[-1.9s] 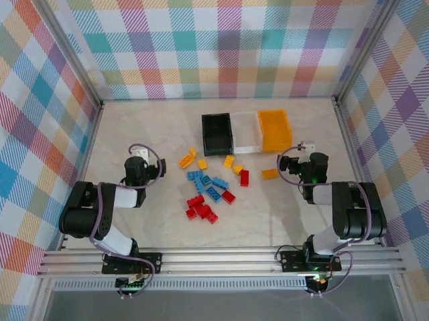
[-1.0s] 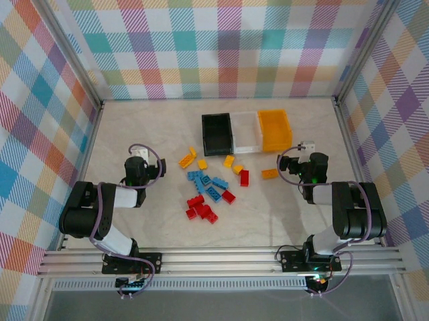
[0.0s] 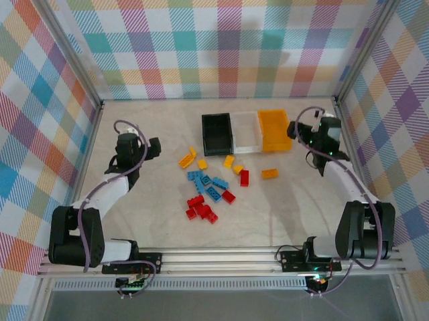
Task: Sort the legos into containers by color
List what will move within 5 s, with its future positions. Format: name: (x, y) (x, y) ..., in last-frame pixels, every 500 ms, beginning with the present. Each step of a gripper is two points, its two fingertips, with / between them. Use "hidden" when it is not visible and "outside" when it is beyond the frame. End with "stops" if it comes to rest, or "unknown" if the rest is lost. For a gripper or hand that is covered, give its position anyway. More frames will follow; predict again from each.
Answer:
long red lego brick: (245, 178) (245, 178) (245, 178) (245, 178) (245, 178) (247, 179) (241, 145) (244, 132) (245, 137) stops
robot's left gripper: (130, 146)/(153, 141) (136, 135)/(158, 125) (163, 154)/(184, 147) (164, 158)/(185, 152) (164, 160)/(185, 153) (163, 160)/(185, 153) (163, 161)/(185, 154) (164, 165)/(185, 158) (163, 171)/(185, 164) (167, 172)/(188, 166) (168, 174)/(189, 170)
robot's right gripper: (294, 125)/(316, 132) (281, 114)/(299, 126) (245, 159)/(264, 164) (238, 174)/(253, 177) (240, 180)/(252, 181) (243, 182)/(250, 182) (239, 161)/(245, 161) (242, 134)/(248, 135) (241, 136)/(250, 138) (232, 150)/(244, 150) (226, 201)/(237, 197)

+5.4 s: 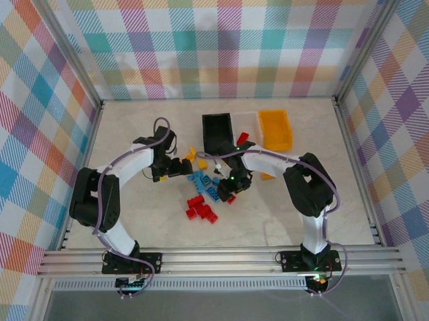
red lego brick: (229, 197) (232, 195) (236, 173) (245, 133) stops
wide yellow lego brick: (269, 174) (269, 174) (269, 174) (269, 174) (269, 174) (269, 174) (269, 174) (272, 159) (274, 143) (277, 127) (275, 130)
robot's left gripper: (167, 179)/(188, 174) (167, 179)/(188, 175) (165, 177)/(187, 172) (166, 179)/(188, 176) (166, 180)/(188, 178) (171, 182)/(192, 180) (172, 179)/(194, 177) (172, 180)/(194, 178) (171, 180)/(193, 178) (172, 177)/(194, 176) (174, 178)/(196, 179)
robot's right gripper: (224, 200)/(235, 194) (228, 198)/(235, 193) (233, 172)/(241, 169) (241, 130)/(248, 131) (239, 132)/(248, 133) (256, 167)/(278, 168) (259, 174)/(280, 171) (261, 174)/(278, 172) (263, 173)/(276, 171) (270, 126)/(284, 128) (269, 128)/(284, 132)

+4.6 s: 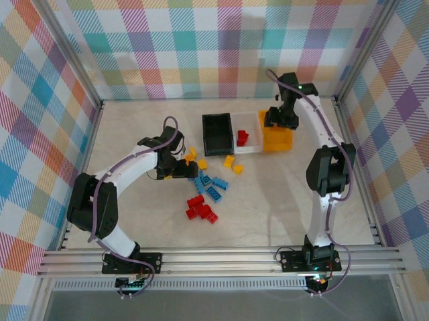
small rounded yellow lego brick: (238, 169) (238, 169) (238, 169) (238, 169) (238, 169) (238, 169) (236, 170) (247, 160) (268, 138) (275, 131) (274, 133)
robot's left gripper: (172, 177)/(194, 176) (174, 178)/(196, 179) (182, 168)/(206, 170) (180, 174)/(203, 174) (166, 184)/(190, 180) (168, 185)/(192, 182) (166, 187)/(191, 185) (164, 190)/(188, 187) (180, 175)/(203, 176) (176, 177)/(199, 176) (172, 161)/(190, 161)
robot's right gripper: (270, 127)/(284, 128) (269, 129)/(284, 132) (264, 127)/(280, 132) (232, 163)/(247, 159) (232, 168)/(247, 162) (232, 174)/(246, 169) (231, 173)/(240, 169) (237, 174)/(243, 172) (271, 132)/(278, 133) (267, 129)/(275, 131) (263, 129)/(276, 134)

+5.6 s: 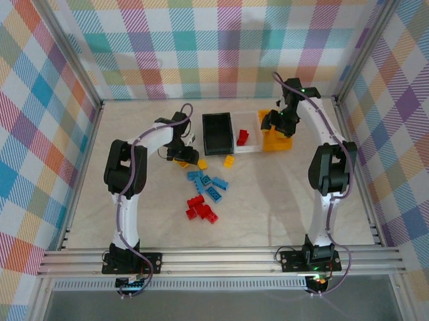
long yellow lego brick: (186, 160) (186, 160) (186, 157) (230, 141) (264, 128) (267, 126) (265, 128) hidden hidden (265, 128) (265, 128)
robot's left gripper: (179, 162)/(193, 164) (183, 162)/(189, 163) (184, 161)/(189, 161) (238, 130)/(243, 129) (266, 129)/(270, 127) (268, 127)/(278, 117) (261, 128)/(273, 120) (209, 130)/(228, 126) (166, 160)/(186, 155) (162, 162)/(183, 156) (161, 163)/(182, 157)
robot's right gripper: (265, 131)/(277, 135) (262, 133)/(275, 138) (257, 136)/(269, 142) (263, 137)/(272, 147) (267, 149)/(276, 158) (267, 154)/(276, 164) (266, 152)/(275, 162) (234, 165)/(248, 169) (222, 159)/(236, 161) stops

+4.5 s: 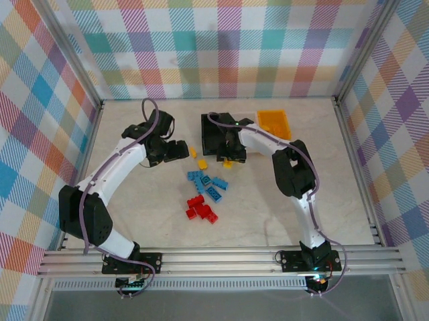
yellow lego brick: (228, 162) (229, 162) (248, 160) (262, 154) (268, 137) (270, 133) stops
narrow yellow lego brick: (193, 152) (193, 152) (193, 152) (193, 152) hidden hidden hidden (193, 153) (192, 154) (205, 142) (219, 129)
robot's left gripper: (162, 160)/(183, 155) (161, 162)/(182, 156) (163, 167)/(184, 161) (166, 167)/(186, 160) (169, 171)/(191, 163) (176, 160)/(191, 153) (182, 148)/(194, 142) (186, 152)/(194, 147) (188, 154)/(192, 151) stops
robot's right gripper: (222, 161)/(235, 162) (223, 159)/(233, 159) (236, 172)/(243, 172) (266, 143)/(274, 145) (269, 127)/(276, 129) (268, 123)/(282, 128) (271, 133)/(285, 139) (267, 136)/(281, 142) (263, 136)/(277, 142) (262, 137)/(276, 142) (263, 141)/(277, 147)

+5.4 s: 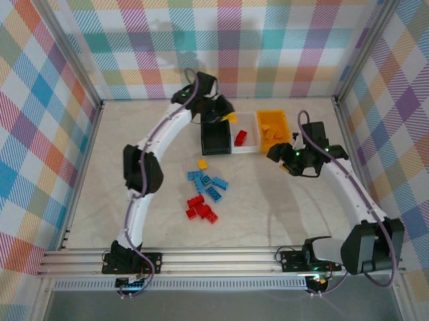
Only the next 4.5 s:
narrow yellow lego brick: (231, 118) (268, 129) (271, 130) stops
robot's left gripper: (230, 115)/(233, 113) (268, 123)/(270, 121) (267, 122)/(273, 114) (235, 121)/(247, 115) (169, 163)/(183, 156) (167, 168)/(180, 161) (165, 168)/(178, 160) (164, 171)/(178, 164) (163, 177)/(177, 171) (165, 179)/(179, 173)
robot's right gripper: (269, 157)/(280, 165) (268, 164)/(278, 173) (268, 164)/(278, 173) (238, 176)/(250, 179) (223, 189)/(234, 182) (219, 187)/(229, 179) (220, 183)/(225, 178) (222, 156)/(228, 155) (215, 131)/(224, 131) (216, 182)/(227, 177)

